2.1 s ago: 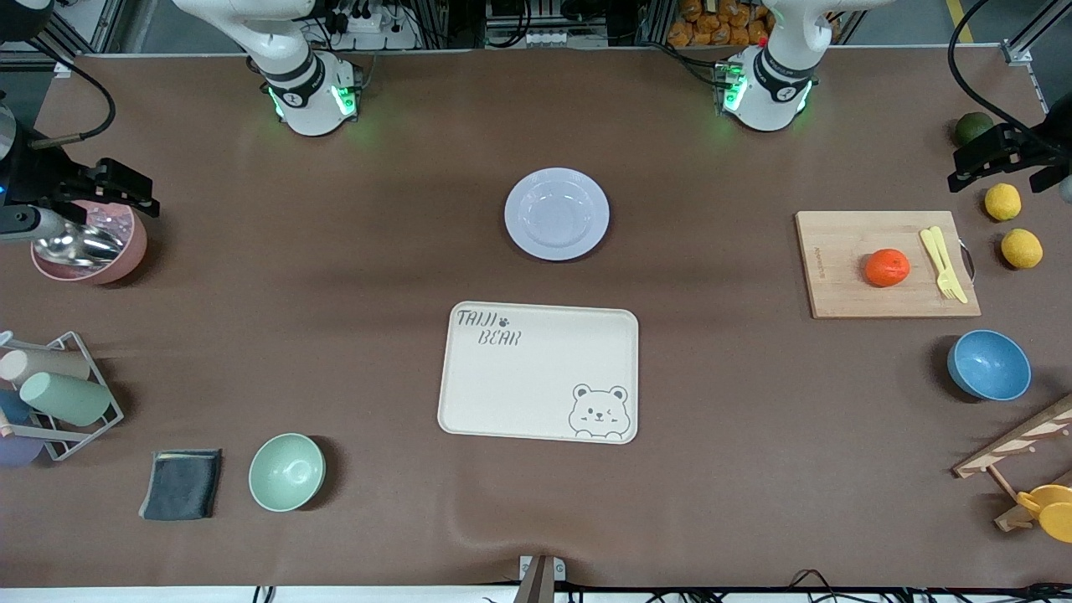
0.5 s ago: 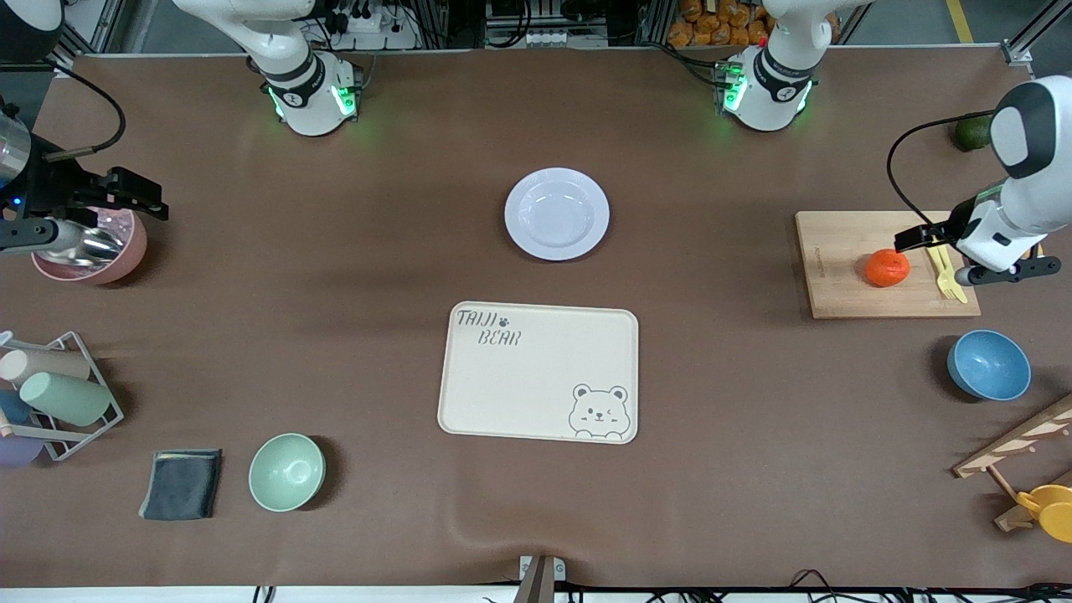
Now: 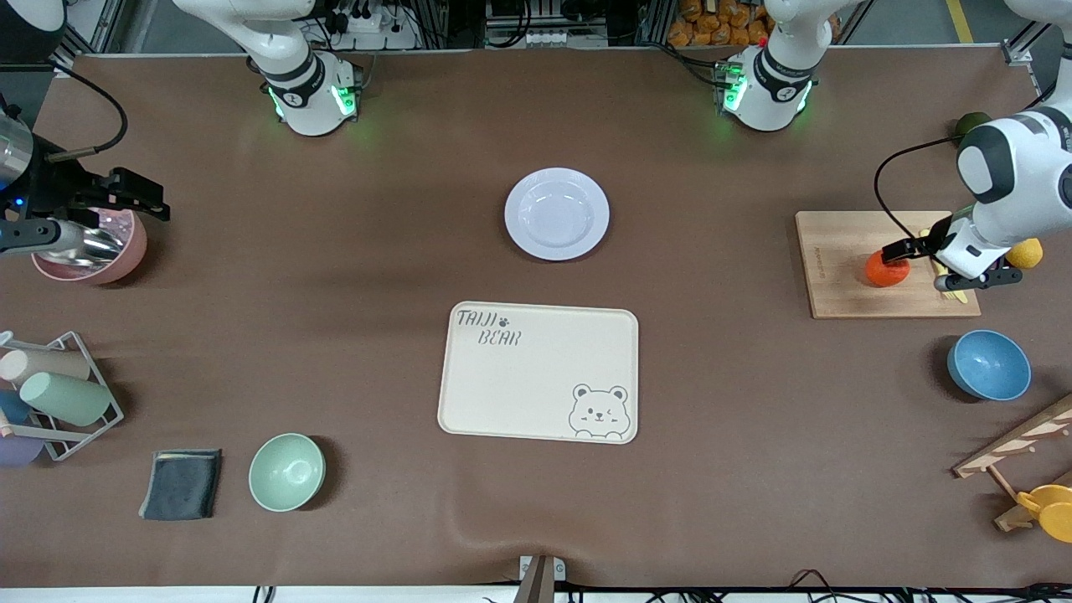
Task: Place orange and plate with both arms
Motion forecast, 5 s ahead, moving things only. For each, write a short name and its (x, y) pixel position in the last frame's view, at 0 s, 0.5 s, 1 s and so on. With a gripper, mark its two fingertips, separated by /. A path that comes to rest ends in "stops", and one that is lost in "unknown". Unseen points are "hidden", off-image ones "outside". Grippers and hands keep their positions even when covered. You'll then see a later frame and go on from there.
orange: (886, 268) (886, 268) (888, 268) (890, 269) (889, 281) (857, 294) (727, 273) hidden hidden hidden hidden
robot's left gripper: (887, 260)/(930, 255) (879, 264)/(922, 259) (872, 270)/(914, 265) (875, 271)/(906, 268) (890, 280)/(922, 279) (841, 297)/(878, 302) (692, 264)/(729, 264) (594, 229)/(627, 223) (544, 206)/(574, 197) (545, 222)/(573, 211) (534, 225)/(572, 210)
robot's right gripper: (100, 222)/(165, 214) (100, 222)/(166, 214) (103, 222)/(168, 214) (103, 222)/(168, 214) (104, 224)/(169, 216) (106, 225)/(171, 217) (109, 226)/(173, 218) (115, 228)/(177, 220) (129, 234)/(189, 225) (182, 252)/(232, 242) (254, 253)/(292, 244)

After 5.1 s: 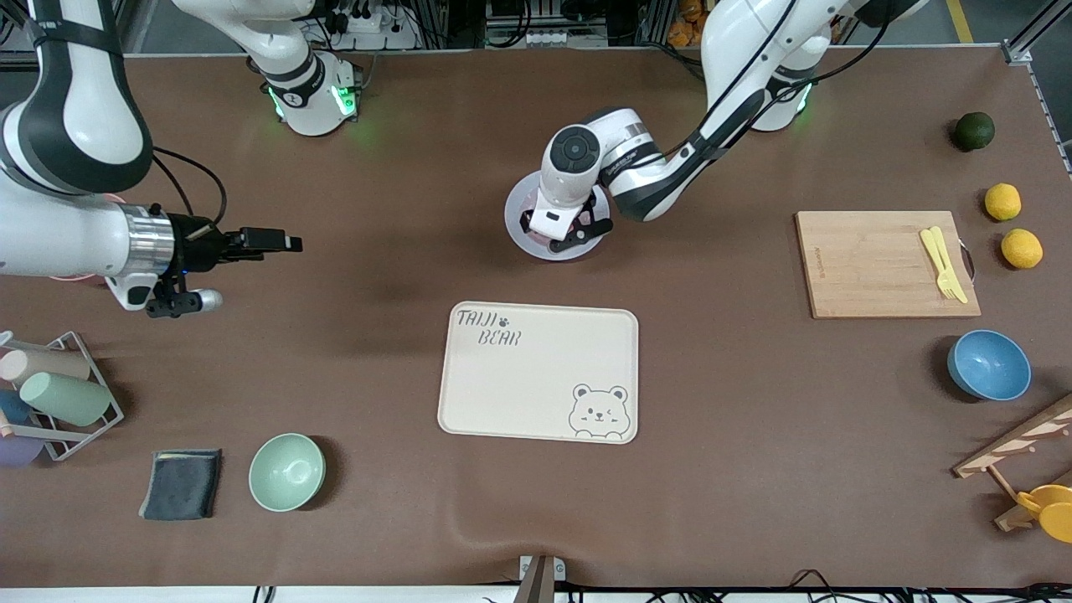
orange: hidden hidden (558, 218) (558, 218) (558, 218) (558, 218) (558, 218) (562, 222) (568, 229) (573, 235) (561, 264)
white plate: (556, 214) (556, 214) (556, 214) (556, 214) (556, 214) (556, 214) (556, 214) (559, 215) (564, 215) (568, 216) (556, 244)
robot's left gripper: (535, 227)/(573, 212) (576, 257)/(621, 239) (665, 308)/(717, 292) (721, 322)/(779, 314) (858, 291)/(922, 281) (912, 230)/(979, 217) (945, 194)/(1009, 186) (929, 192)/(994, 185) stops
robot's right gripper: (265, 253)/(301, 244) (320, 254)/(344, 248) (351, 262)/(370, 258) (406, 267)/(424, 261) (462, 256)/(481, 249) (490, 245)/(513, 237) (503, 242)/(522, 233) (510, 237)/(523, 232) (528, 226)/(531, 225) (532, 229)/(534, 228) (529, 237)/(531, 236)

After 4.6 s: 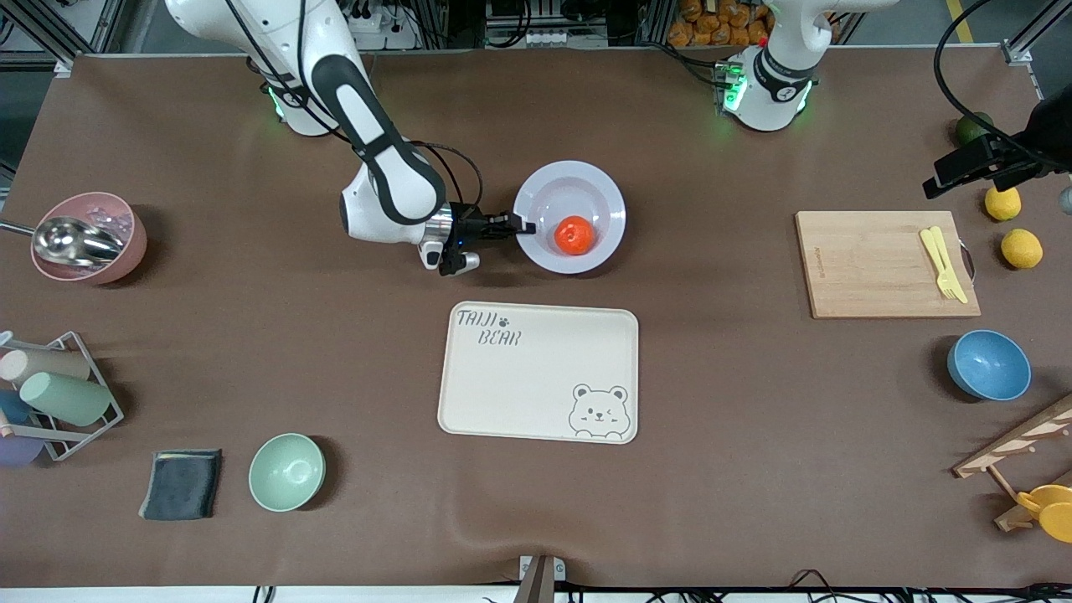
orange: (574, 236) (557, 272) (540, 315) (532, 362) (535, 384) (538, 386) (556, 384) (556, 370) (535, 365) (529, 373) (532, 375)
white plate: (569, 216) (553, 251) (538, 295) (531, 343) (534, 366) stops
robot's right gripper: (534, 228)/(536, 227) (521, 249)/(523, 248) (497, 302)/(499, 302) (485, 350)/(487, 350) (495, 363)/(497, 363) (499, 361)/(501, 361) (497, 366)/(501, 366) (484, 370)/(496, 369) (453, 376)/(482, 373) (428, 367)/(460, 365) (360, 340)/(394, 334)

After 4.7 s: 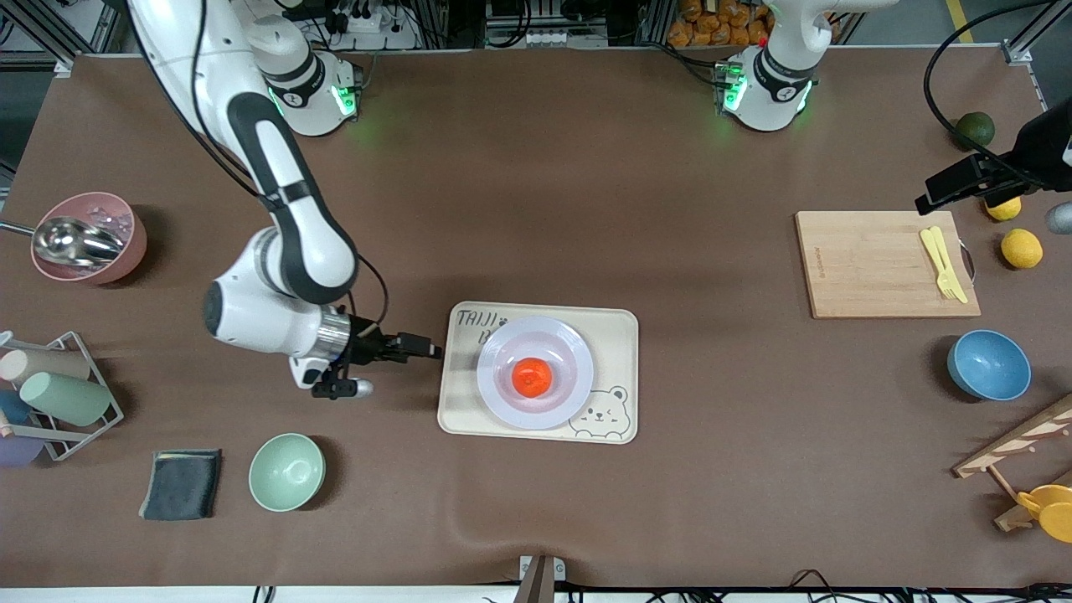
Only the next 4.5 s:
robot's right gripper: (409, 358)/(441, 355) (324, 326)/(360, 318) (252, 299)/(294, 287) (157, 272)/(207, 259) (54, 235)/(117, 224) (12, 208)/(86, 193) outside/(75, 173) stops

